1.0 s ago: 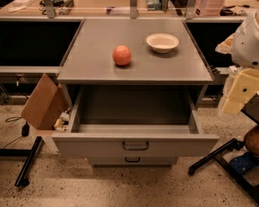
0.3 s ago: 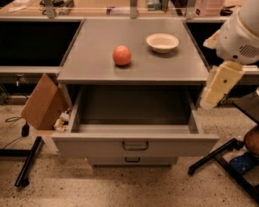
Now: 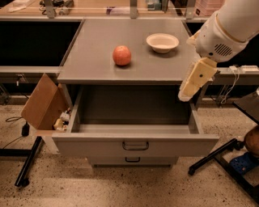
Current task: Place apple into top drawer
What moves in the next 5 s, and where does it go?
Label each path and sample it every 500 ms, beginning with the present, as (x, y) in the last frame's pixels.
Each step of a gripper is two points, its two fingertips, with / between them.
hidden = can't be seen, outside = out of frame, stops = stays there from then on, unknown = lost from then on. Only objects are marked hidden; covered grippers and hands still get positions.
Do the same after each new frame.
red apple: (122, 56) (122, 56) (122, 56) (122, 56) (122, 56) (122, 56) (121, 56) (120, 57) (119, 57) (119, 58) (119, 62)
robot gripper: (184, 99)/(182, 89) (177, 95)/(176, 85) (159, 81)/(159, 72) (139, 73)/(140, 63) (127, 70)/(129, 59) (119, 69)/(121, 57) (115, 67)/(117, 56) (114, 66)/(116, 56) (114, 65)/(116, 56) (114, 68)/(116, 58) (115, 74)/(116, 61)

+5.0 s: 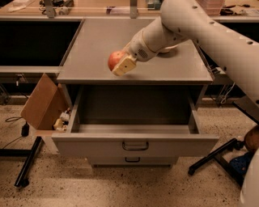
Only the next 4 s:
red apple: (119, 62) (119, 79) (119, 96) (126, 106) (133, 110) (137, 115) (140, 119) (141, 120) (141, 122)
robot gripper: (115, 74)/(116, 61) (114, 91)/(116, 79) (114, 109)/(115, 96) (120, 119)/(121, 106) (127, 121)/(129, 110) (131, 124)/(132, 114) (134, 128)/(135, 118) stops

